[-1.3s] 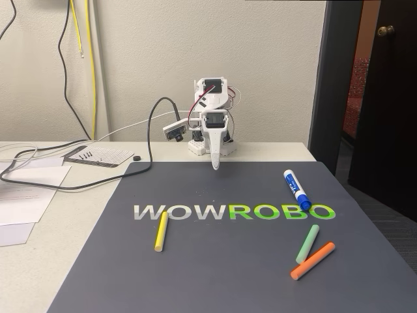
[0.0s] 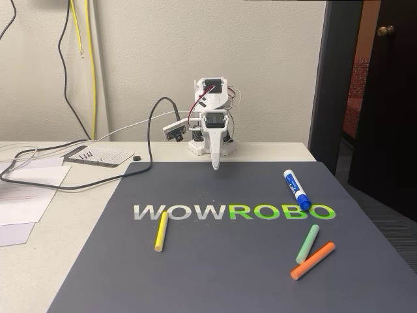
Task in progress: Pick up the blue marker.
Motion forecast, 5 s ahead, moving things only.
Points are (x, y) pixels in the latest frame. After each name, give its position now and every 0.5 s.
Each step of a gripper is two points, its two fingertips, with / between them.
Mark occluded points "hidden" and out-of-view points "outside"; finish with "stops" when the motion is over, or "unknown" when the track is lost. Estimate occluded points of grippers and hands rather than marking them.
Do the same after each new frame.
blue marker: (297, 190) (297, 190) (297, 190) (297, 190) (297, 190) (297, 190) (297, 190) (297, 190) (297, 190) (297, 190) (287, 189)
gripper: (215, 170)/(215, 170) (211, 161)/(211, 161) (232, 135)/(232, 135) (261, 142)/(261, 142) (288, 152)/(288, 152) (286, 169)/(298, 169) (290, 184)/(312, 184) (293, 192)/(318, 192) (285, 197)/(313, 196) (285, 199)/(306, 199) (285, 198)/(292, 198)

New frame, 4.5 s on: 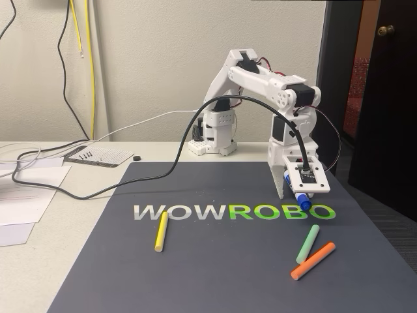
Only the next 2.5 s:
blue marker: (297, 190) (287, 189) (287, 189) (292, 142) (250, 76) (219, 97)
gripper: (285, 199)/(306, 199) (285, 198)/(292, 198) (286, 198)/(292, 199) (288, 160)/(295, 160) (238, 79)/(240, 74) (205, 109)/(204, 104)

